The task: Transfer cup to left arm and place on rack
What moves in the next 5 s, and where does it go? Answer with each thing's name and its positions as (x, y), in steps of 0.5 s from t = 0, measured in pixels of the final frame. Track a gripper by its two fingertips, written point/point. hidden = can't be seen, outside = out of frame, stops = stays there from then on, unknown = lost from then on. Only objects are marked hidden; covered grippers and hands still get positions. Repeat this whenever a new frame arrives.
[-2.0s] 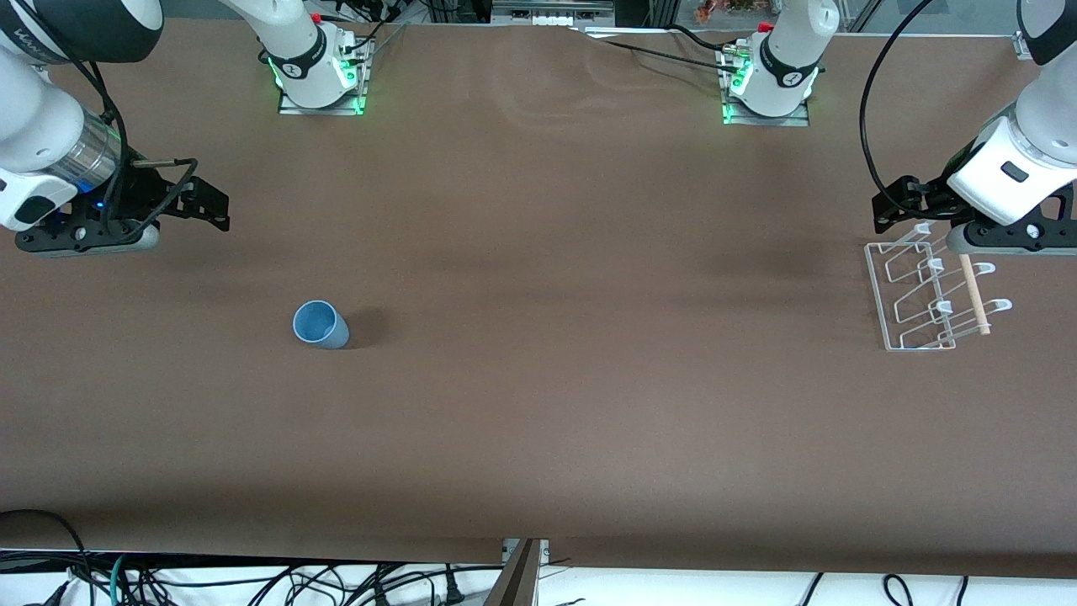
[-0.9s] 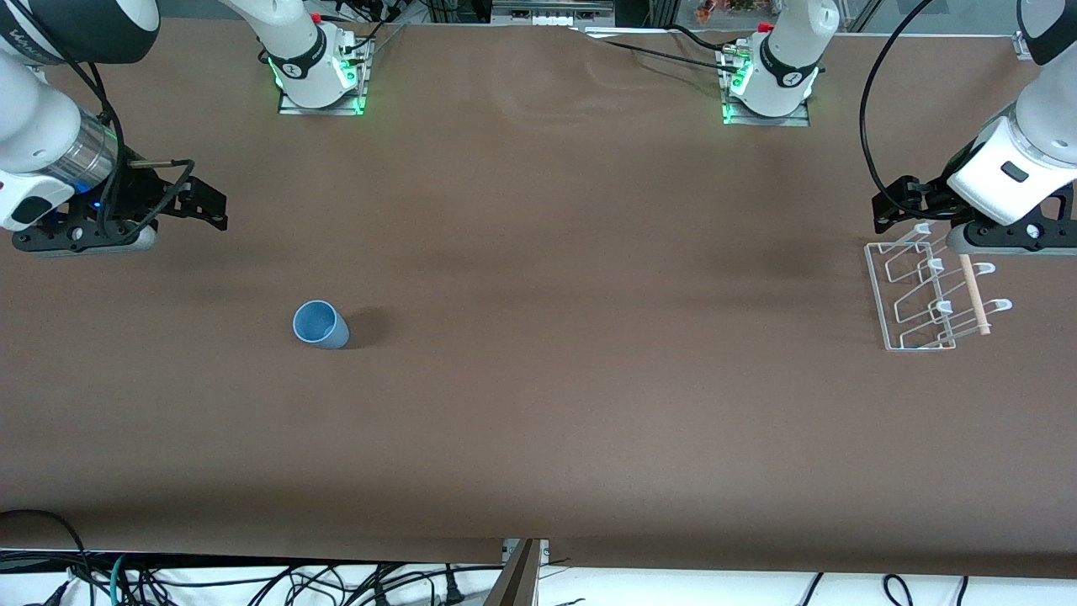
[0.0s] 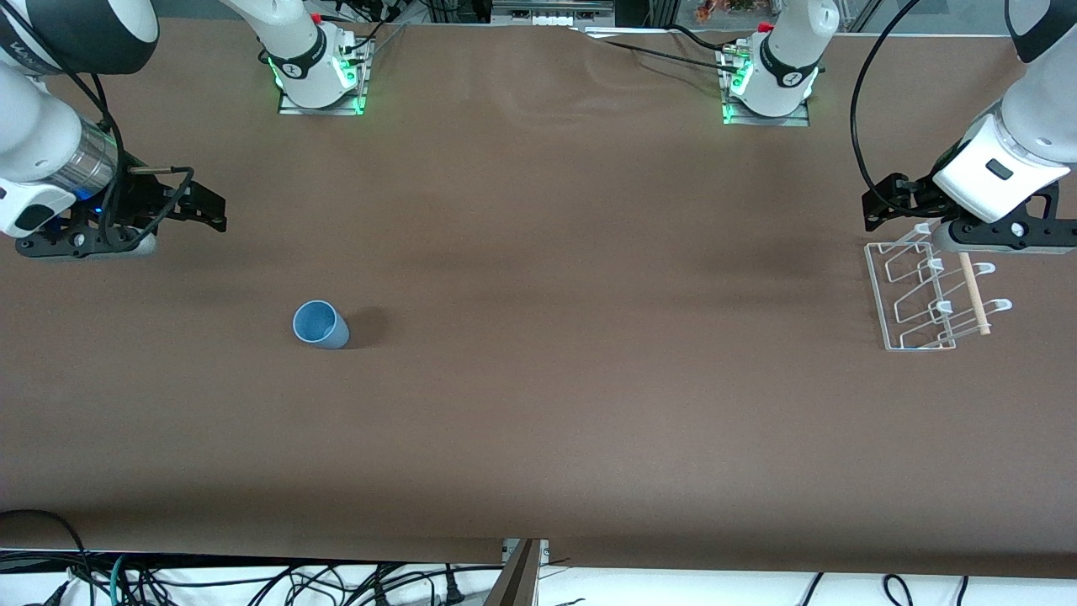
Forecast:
blue plastic cup: (321, 325) (321, 325) (321, 325) (321, 325) (321, 325) (322, 324) (336, 321) (384, 311) (430, 281) (475, 251) (517, 238)
robot's left gripper: (869, 225)/(939, 227) (869, 224)/(939, 226) (869, 224)/(939, 226) (869, 224)/(939, 226) (869, 223)/(939, 225) (869, 221)/(939, 224) (868, 221)/(938, 223) (852, 215)/(918, 219) (765, 213)/(823, 231) (696, 236)/(740, 278) (643, 227)/(669, 285)
robot's right gripper: (158, 230)/(221, 226) (182, 262)/(242, 258) (228, 318)/(281, 314) (254, 333)/(302, 330) (277, 324)/(320, 319) (298, 322)/(311, 320) (312, 323)/(314, 323) (358, 314)/(360, 314) (345, 298)/(347, 299) (457, 247)/(458, 248) (520, 218)/(522, 218)

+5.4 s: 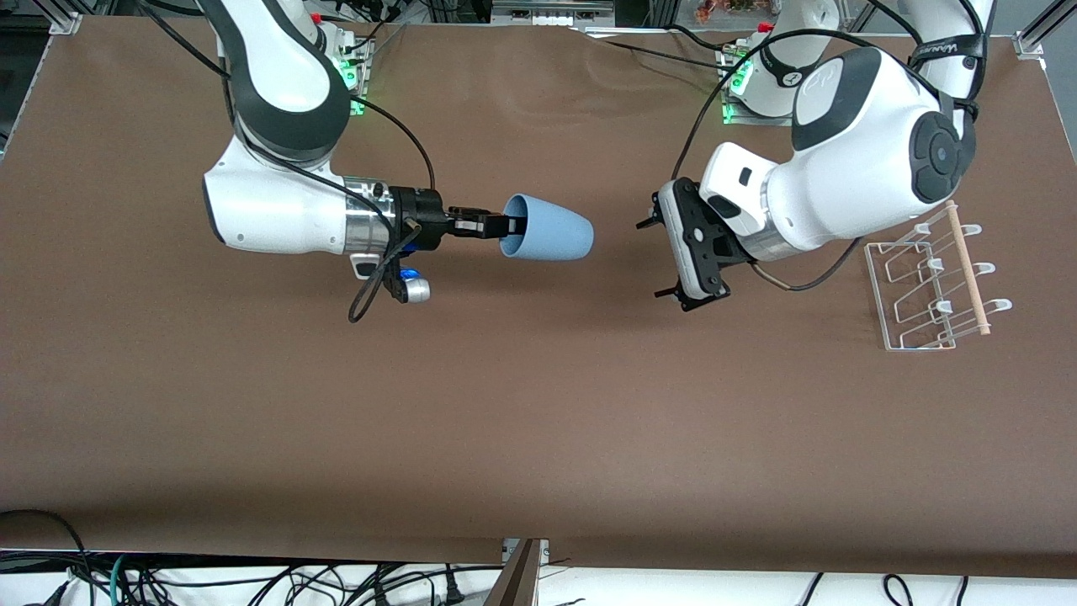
blue plastic cup: (547, 229) (570, 239) (570, 239) (597, 243) (624, 247) (743, 259) (806, 266) hidden (1016, 274) (991, 280) (979, 286)
robot's left gripper: (641, 228)/(657, 290) (589, 214)/(600, 275) (582, 222)/(590, 269) (582, 222)/(590, 268) (632, 225)/(641, 271) (771, 247)/(785, 289) (885, 232)/(905, 273) (1006, 221)/(1036, 263) (1003, 254)/(1040, 291) (970, 257)/(1007, 287) (973, 263)/(1009, 294)
robot's right gripper: (529, 225)/(531, 225) (554, 232)/(556, 232) (554, 231)/(556, 232) (549, 231)/(560, 235) (500, 244)/(523, 258) (374, 295)/(385, 316) (311, 309)/(336, 329) (264, 306)/(306, 319) (198, 278)/(254, 283) (177, 253)/(238, 254) (174, 243)/(235, 242)

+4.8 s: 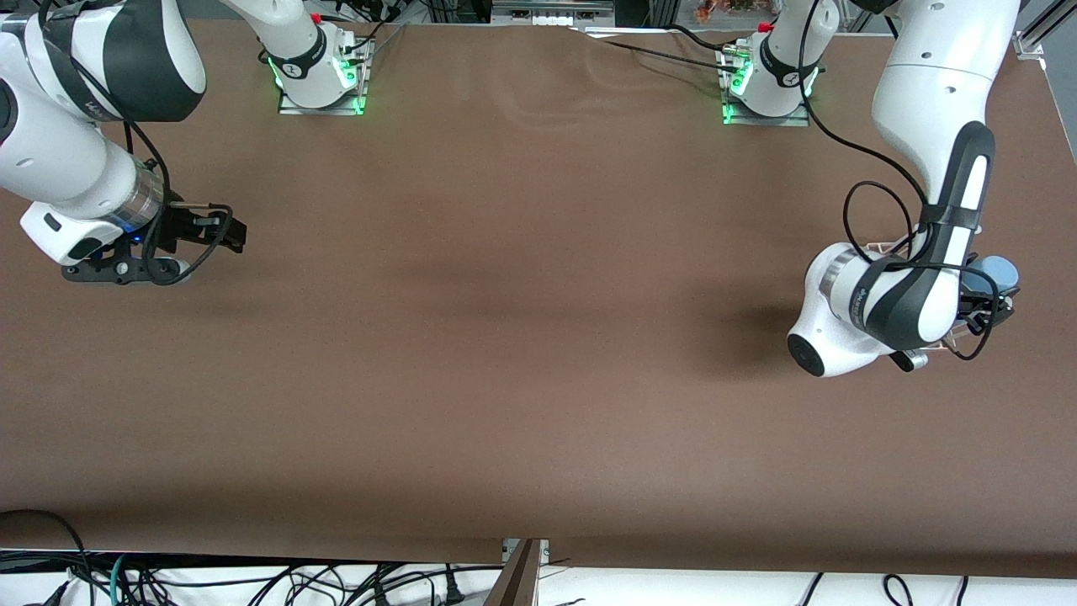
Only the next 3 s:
blue plastic cup: (986, 283) (974, 290) (973, 295) hidden hidden (921, 313) (921, 313)
robot's left gripper: (976, 259)/(1013, 289) (965, 268)/(999, 299) (965, 272)/(999, 303) (952, 269)/(998, 307) (948, 233)/(1011, 262) (904, 182)/(967, 213) (854, 244)/(922, 261)
robot's right gripper: (176, 247)/(237, 247) (156, 231)/(221, 230) (134, 228)/(199, 230) (98, 220)/(164, 218) (113, 216)/(178, 212) (93, 214)/(160, 212) (106, 213)/(172, 211)

